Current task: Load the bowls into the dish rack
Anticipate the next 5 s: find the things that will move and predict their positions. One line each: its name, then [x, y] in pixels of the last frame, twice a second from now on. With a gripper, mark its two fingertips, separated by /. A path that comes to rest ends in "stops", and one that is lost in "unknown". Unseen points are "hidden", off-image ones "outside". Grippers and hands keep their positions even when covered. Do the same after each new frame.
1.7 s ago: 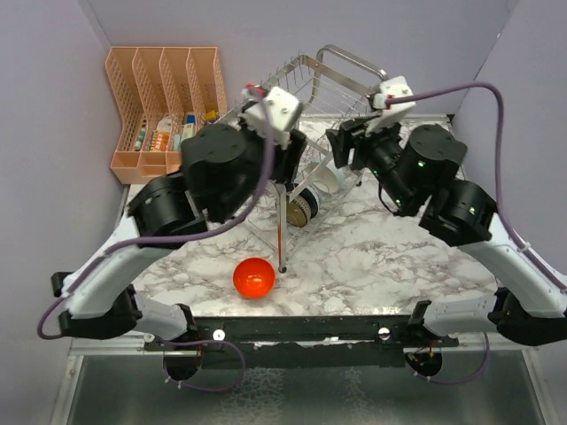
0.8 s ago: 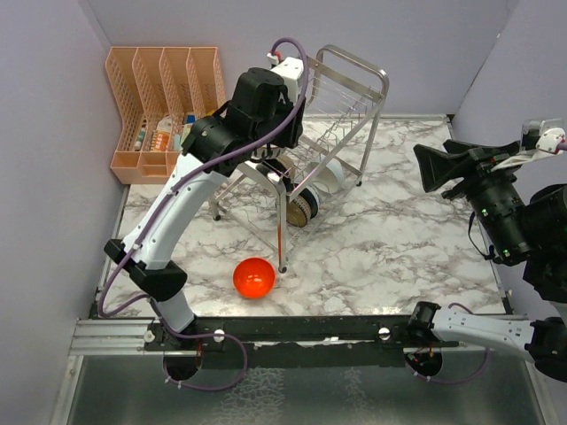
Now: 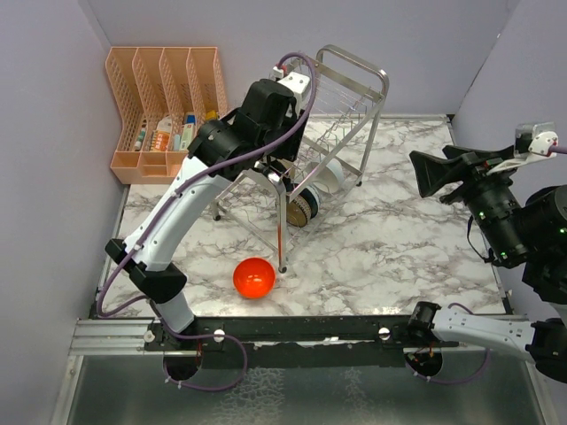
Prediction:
white bowl with dark leaf stripes: [270, 151] [283, 124] [295, 98] [304, 93] [317, 98] [312, 103] [298, 106] [289, 107] [300, 107] [308, 107] [289, 111]
robot's left gripper: [282, 138]/[297, 143] [290, 134]/[291, 135] [318, 101]/[319, 101] [316, 76]/[317, 76] [329, 73]/[329, 73] [328, 90]/[328, 88] [308, 93]/[310, 86] [288, 86]/[290, 82] [285, 78]/[285, 78] [323, 83]/[324, 82] [289, 88]/[290, 88]
robot's right gripper: [412, 149]/[440, 144] [428, 149]/[455, 146] [427, 149]/[454, 145] [443, 146]/[469, 143] [450, 147]/[475, 144] [469, 151]/[493, 148] [487, 156]/[508, 153] [478, 156]/[499, 153] [476, 154]/[498, 152] [479, 151]/[502, 149] [489, 154]/[510, 152]

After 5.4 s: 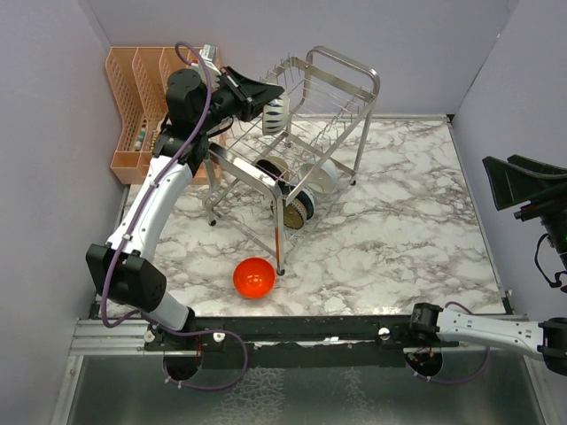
white bowl with dark leaf stripes: [276, 114] [262, 118] [248, 123] [271, 118] [304, 112] [311, 115] [291, 114] [285, 112] [280, 111] stops
two-tier metal dish rack: [291, 159] [291, 159] [291, 159] [291, 159] [291, 159] [291, 159] [272, 159] stops
robot's left gripper: [280, 91]/[280, 90] [266, 96]/[266, 95] [251, 104]/[251, 104] [246, 103]/[246, 102] [314, 91]/[314, 90] [318, 91]/[318, 90] [295, 97]/[295, 95] [291, 99]/[292, 93] [285, 100]/[289, 84] [281, 66]/[289, 50] [282, 93]/[299, 89]
robot's right gripper: [487, 154]/[508, 152] [482, 154]/[503, 152] [472, 154]/[494, 152] [470, 154]/[491, 152] [470, 153]/[491, 152] [478, 156]/[498, 154] [482, 159]/[501, 158] stops

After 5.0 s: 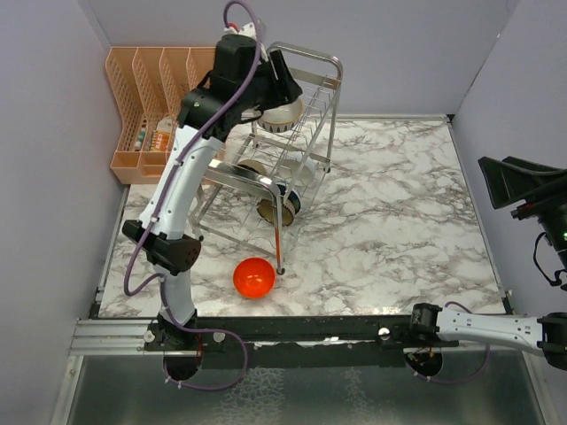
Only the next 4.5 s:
white bowl with dark leaf stripes: [280, 112] hidden [278, 113] [277, 113] [266, 114] [247, 119] [235, 124] [223, 128] [219, 127] [216, 127]
robot's left gripper: [282, 92]/[299, 87] [287, 112]/[295, 112] [290, 108]/[292, 108] [300, 93]/[302, 93] [273, 95]/[274, 94] [246, 101]/[247, 100] [232, 112]/[233, 110] [216, 113]/[219, 110] [205, 112]/[209, 108] [203, 106]/[207, 101]

